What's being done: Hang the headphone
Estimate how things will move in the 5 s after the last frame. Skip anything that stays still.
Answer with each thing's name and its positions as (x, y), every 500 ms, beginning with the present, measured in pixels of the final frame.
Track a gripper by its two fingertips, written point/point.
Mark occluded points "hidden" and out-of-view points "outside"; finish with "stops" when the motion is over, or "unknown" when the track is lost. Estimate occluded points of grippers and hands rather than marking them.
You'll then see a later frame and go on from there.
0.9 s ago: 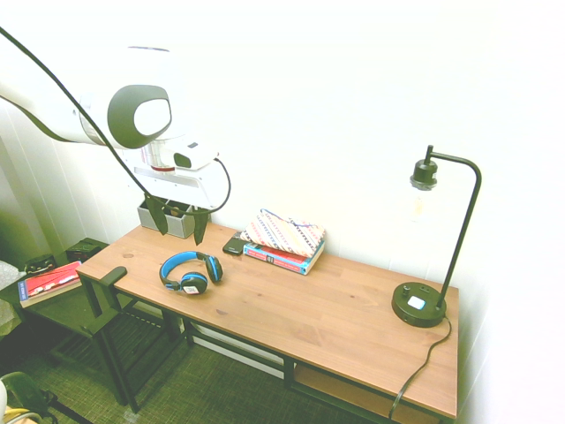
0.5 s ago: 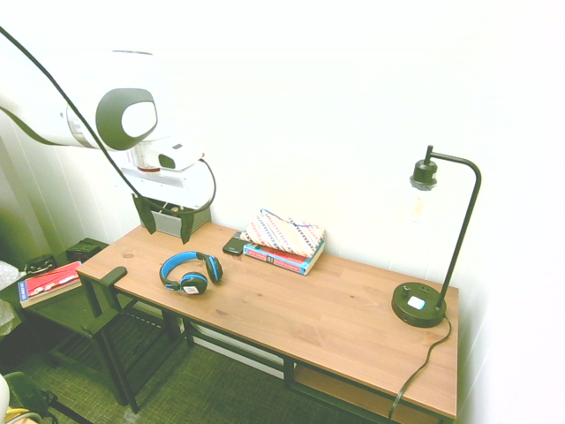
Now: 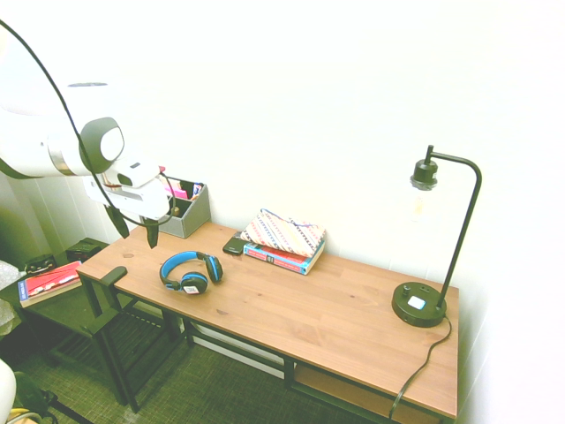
blue and black headphones: (191, 273) (191, 273) (191, 273) (190, 273) (189, 273) (186, 261) (151, 277) (114, 296) (82, 314) (91, 323) (99, 332)
gripper: (156, 246)/(130, 237) (167, 258)/(144, 249) (174, 266)/(155, 259) (172, 267)/(163, 263) (170, 265)/(169, 264) (166, 246)/(166, 246) (114, 223)/(114, 223) (56, 270)/(56, 270) (53, 300)/(53, 300) (66, 310)/(66, 310) (74, 317)/(74, 317)

